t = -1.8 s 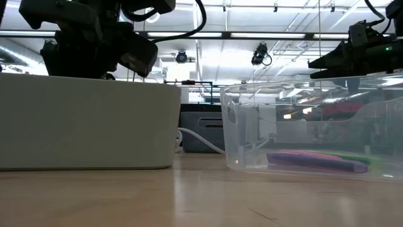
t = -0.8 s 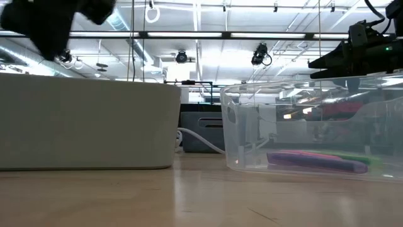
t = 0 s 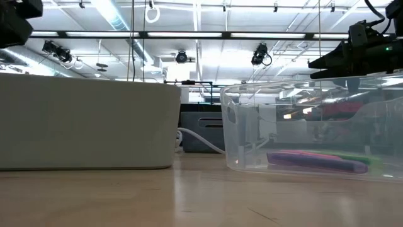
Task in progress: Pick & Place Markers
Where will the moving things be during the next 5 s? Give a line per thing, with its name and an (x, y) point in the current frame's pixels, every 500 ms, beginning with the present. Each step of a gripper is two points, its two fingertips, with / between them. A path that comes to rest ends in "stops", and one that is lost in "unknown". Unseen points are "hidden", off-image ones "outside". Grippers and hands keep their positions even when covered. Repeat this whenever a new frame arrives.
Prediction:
pink marker: hidden hidden hidden hidden hidden hidden hidden hidden (8, 43) (41, 46) (93, 50)
robot's left gripper: outside outside outside outside outside outside outside outside outside (23, 49)/(20, 46) (97, 57)/(96, 54)

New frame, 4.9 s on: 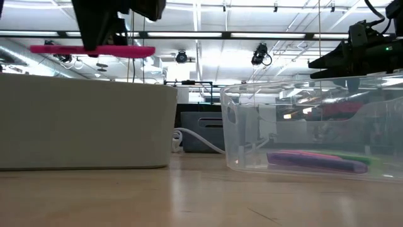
robot's left gripper: (91, 53)/(89, 50) (108, 89)/(107, 86) (86, 133)/(84, 132) (87, 142)/(81, 139) (130, 85)/(126, 72) (127, 52)/(125, 37) (115, 43)/(107, 32) (108, 48)/(102, 36) (107, 54)/(102, 43) (106, 57)/(99, 46) (105, 55)/(97, 44)

